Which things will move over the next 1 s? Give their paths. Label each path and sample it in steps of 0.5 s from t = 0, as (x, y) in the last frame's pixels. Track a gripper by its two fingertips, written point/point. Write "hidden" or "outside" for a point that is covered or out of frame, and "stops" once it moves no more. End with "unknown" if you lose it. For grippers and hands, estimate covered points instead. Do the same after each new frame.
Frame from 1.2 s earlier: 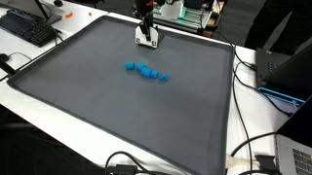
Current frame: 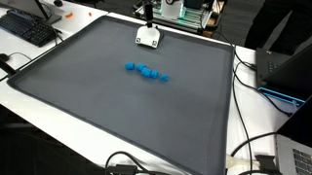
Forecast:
gripper: (147, 17)/(150, 27) (145, 10)/(157, 18) (151, 11)/(172, 16)

